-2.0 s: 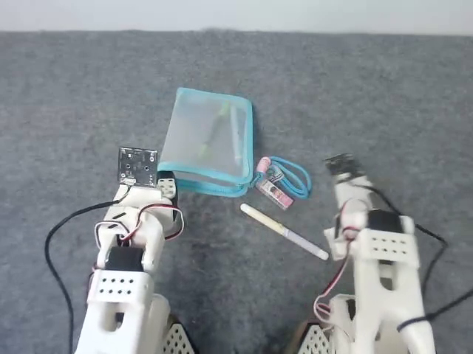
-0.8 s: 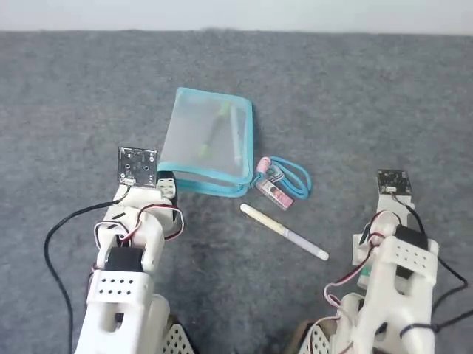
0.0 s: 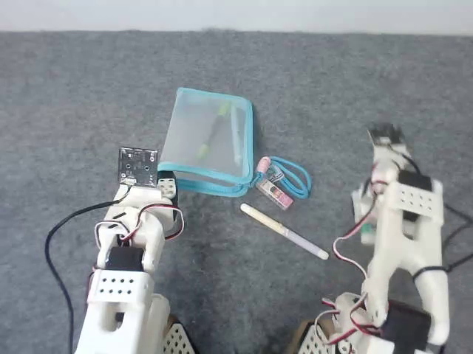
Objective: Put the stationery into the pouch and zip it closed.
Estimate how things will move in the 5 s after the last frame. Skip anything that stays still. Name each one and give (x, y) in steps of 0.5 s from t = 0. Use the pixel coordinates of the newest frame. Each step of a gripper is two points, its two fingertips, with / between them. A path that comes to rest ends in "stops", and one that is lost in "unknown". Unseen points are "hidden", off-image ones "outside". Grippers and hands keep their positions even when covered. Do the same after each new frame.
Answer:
translucent pouch with blue zipper: (209, 142) (209, 142) (209, 142) (209, 142) (209, 142) (210, 142) (215, 141) (219, 141) (224, 140) stops
pastel yellow and lilac pen: (285, 232) (285, 232) (285, 232) (285, 232) (289, 229) (295, 220) (266, 227) hidden hidden hidden hidden
green and white glue stick: (369, 217) (326, 192) (322, 201) (324, 201) (324, 201) hidden (324, 201) stops
lime green and black pen: (214, 131) (214, 131) (214, 131) (214, 131) (214, 131) (214, 130) (217, 130) (220, 129) stops
left gripper: (160, 173)/(165, 173) (160, 173)/(165, 173) (160, 173)/(165, 173) (160, 173)/(165, 173) (160, 173)/(165, 173) (161, 173)/(166, 173) (168, 173)/(174, 173) (179, 175)/(184, 175) (189, 177)/(194, 178) (193, 178)/(198, 179) (187, 178)/(193, 179)
right gripper: (362, 211)/(376, 211) (318, 190)/(331, 185) (311, 198)/(331, 192) (290, 242)/(302, 230) (291, 237)/(299, 230) (294, 226)/(302, 219) (266, 228)/(272, 220) (256, 197)/(265, 189) (247, 165)/(258, 159) (255, 152)/(269, 147) (289, 165)/(307, 162)

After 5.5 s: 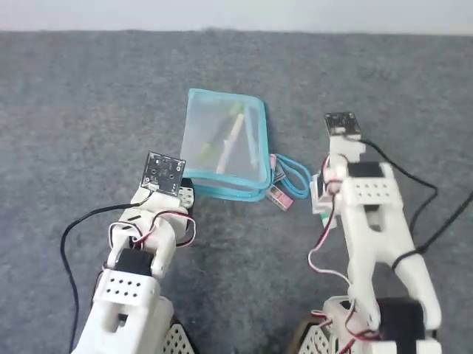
translucent pouch with blue zipper: (225, 145) (225, 145) (225, 145) (225, 146) (225, 147) (225, 147) (225, 147) (225, 147) (225, 147) (231, 144) (236, 141)
green and white glue stick: (324, 201) hidden hidden hidden hidden hidden hidden (324, 193) (262, 210) hidden hidden
left gripper: (182, 178)/(187, 178) (182, 178)/(187, 178) (182, 178)/(187, 178) (182, 179)/(187, 179) (181, 182)/(186, 183) (181, 182)/(186, 183) (181, 182)/(186, 183) (181, 182)/(186, 183) (181, 182)/(186, 183) (194, 183)/(199, 185) (208, 185)/(212, 186)
right gripper: (323, 179)/(344, 177) (316, 194)/(336, 191) (316, 200)/(330, 197) (317, 199)/(331, 196) (317, 199)/(331, 196) (317, 199)/(331, 196) (317, 199)/(331, 196) (317, 192)/(331, 188) (256, 213)/(265, 202) (253, 190)/(266, 180) (251, 166)/(266, 158)

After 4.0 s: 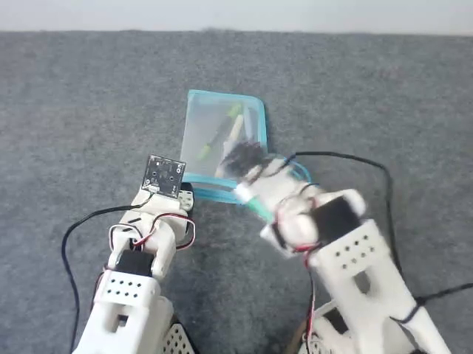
translucent pouch with blue zipper: (225, 147) (231, 144) (236, 141) (242, 138) (233, 139) (224, 140) (214, 140) (209, 141) stops
pastel yellow and lilac pen: (229, 147) hidden hidden hidden hidden (212, 128) (208, 126) stops
green and white glue stick: (262, 210) hidden hidden hidden hidden (222, 134) (218, 132) (213, 129) stops
lime green and black pen: (220, 132) (223, 132) (227, 131) (231, 131) (221, 128) (211, 126) (203, 125) (198, 125) stops
pale blue pen: (250, 139) hidden hidden hidden hidden (242, 131) (239, 132) stops
left gripper: (181, 182)/(186, 183) (194, 183)/(199, 185) (208, 185)/(212, 186) (221, 186)/(225, 188) (203, 180)/(208, 182) (185, 175)/(190, 176) (170, 172)/(175, 172) (163, 173)/(168, 172) stops
right gripper: (256, 213)/(265, 202) (253, 190)/(266, 180) (251, 166)/(266, 158) (249, 142)/(266, 136) (260, 161)/(277, 154) (271, 180)/(288, 171) (273, 192)/(289, 183) (266, 200)/(282, 190) (258, 200)/(274, 188) (263, 202)/(279, 189) (269, 202)/(281, 191)

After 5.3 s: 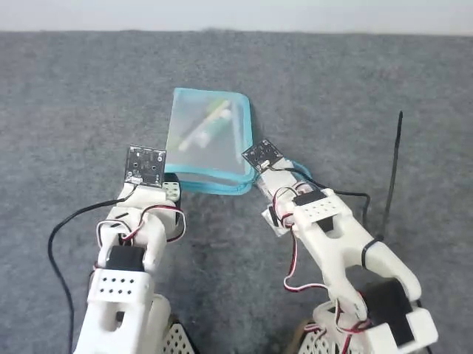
translucent pouch with blue zipper: (210, 142) (213, 142) (238, 147) (255, 151) (245, 144) (240, 138) (242, 138) (238, 147) (234, 146) (234, 145) (229, 142)
pastel yellow and lilac pen: (205, 126) (206, 126) (230, 130) (247, 133) (234, 130) (226, 127) (228, 125) (228, 128) (228, 128) (226, 127) (219, 126)
green and white glue stick: (214, 129) (216, 128) (240, 133) (258, 137) (244, 132) (237, 127) (239, 127) (241, 128) (241, 128) (240, 127) (233, 123)
small pink stationery case: (274, 194) (283, 190) (265, 196) hidden hidden hidden (242, 146) (234, 150) (233, 149) (232, 148) (227, 144)
lime green and black pen: (198, 125) (199, 124) (221, 128) (238, 132) (227, 130) (220, 127) (223, 125) (222, 126) (220, 127) (219, 127) (212, 125)
pale blue pen: (237, 133) (239, 132) (263, 136) (278, 140) (264, 133) hidden hidden hidden (262, 135) (261, 135) (254, 132)
left gripper: (165, 173)/(170, 173) (168, 174)/(173, 174) (198, 182)/(203, 183) (218, 187)/(222, 189) (217, 186)/(222, 188) (214, 184)/(218, 186) (210, 181)/(214, 184) (196, 181)/(201, 182) (192, 179)/(197, 180) stops
right gripper: (271, 201)/(280, 192) (281, 199)/(292, 191) (264, 205)/(275, 197) (260, 192)/(270, 185) (262, 160)/(276, 154) (258, 148)/(275, 140) (256, 150)/(273, 140) (266, 179)/(282, 168) (275, 196)/(292, 183) (278, 193)/(299, 169) (271, 192)/(290, 155)

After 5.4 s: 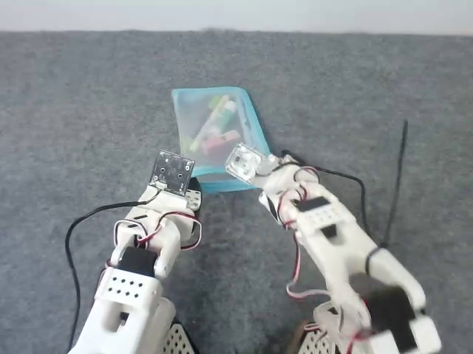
translucent pouch with blue zipper: (223, 139) (231, 142) (239, 145) (243, 151) (242, 151) (241, 152) (242, 151) stops
pastel yellow and lilac pen: (209, 123) (222, 126) (236, 130) (240, 133) (240, 133) (240, 133) (241, 132) stops
green and white glue stick: (222, 121) (235, 125) (248, 130) (254, 134) (254, 134) (254, 134) (255, 133) stops
small pink stationery case: (221, 141) (229, 144) (238, 148) (241, 156) (242, 156) (243, 155) (247, 154) (249, 153) stops
lime green and black pen: (203, 123) (216, 125) (229, 128) (233, 131) stops
pale blue pen: (245, 127) (258, 132) (270, 136) (275, 143) stops
right gripper: (262, 184)/(284, 152) (271, 190)/(286, 170) (279, 196)/(287, 189) (272, 212)/(282, 204) (279, 213)/(291, 205) (270, 221)/(281, 212) (273, 223)/(283, 215) (275, 225)/(284, 217) (274, 221)/(282, 214) (272, 218)/(279, 211) (265, 211)/(271, 205)

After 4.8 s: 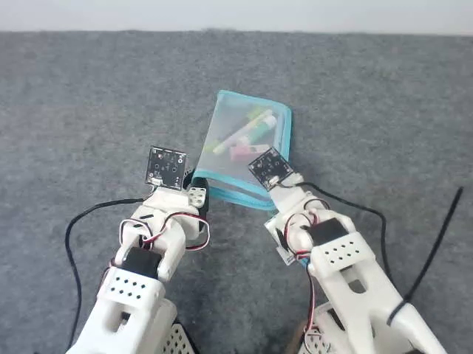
translucent pouch with blue zipper: (243, 150) (246, 150) (259, 160) (263, 156) (278, 188) (240, 169) (214, 145) (212, 145) (215, 143) (214, 139) (213, 137)
pastel yellow and lilac pen: (242, 132) (250, 134) (267, 148) (273, 137) (285, 167) (247, 145) (206, 121) (205, 121) (207, 119) (201, 119) (199, 118)
green and white glue stick: (256, 132) (264, 135) (281, 152) (285, 139) (304, 177) (266, 153) (225, 122) (225, 122) (226, 119) (220, 117) (217, 116)
small pink stationery case: (249, 153) (253, 150) (252, 160) (259, 151) (267, 182) (236, 166) (211, 142) (209, 141) stops
lime green and black pen: (235, 129) (241, 133) (259, 146) (266, 136) hidden hidden (209, 129) (208, 129) (209, 128) (200, 125) (198, 124)
pale blue pen: (277, 143) (281, 149) (292, 168) (294, 153) (296, 195) (267, 170) (236, 138) (236, 137) (237, 135) (236, 131) (237, 130)
left gripper: (193, 170)/(200, 178) (191, 168)/(197, 175) (192, 170)/(198, 177) (197, 175)/(202, 179) (195, 181)/(200, 183) (163, 177)/(172, 181) (157, 168)/(166, 176) (157, 165)/(166, 173) (161, 165)/(170, 172) (169, 170)/(177, 176) (169, 170)/(177, 176)
right gripper: (271, 215)/(278, 209) (253, 209)/(259, 203) (236, 221)/(241, 214) (240, 205)/(246, 198) (229, 245)/(231, 237) (223, 243)/(225, 234) (228, 259)/(232, 235) (245, 223)/(267, 177) (234, 216)/(248, 153) (232, 212)/(242, 168) (235, 207)/(247, 164)

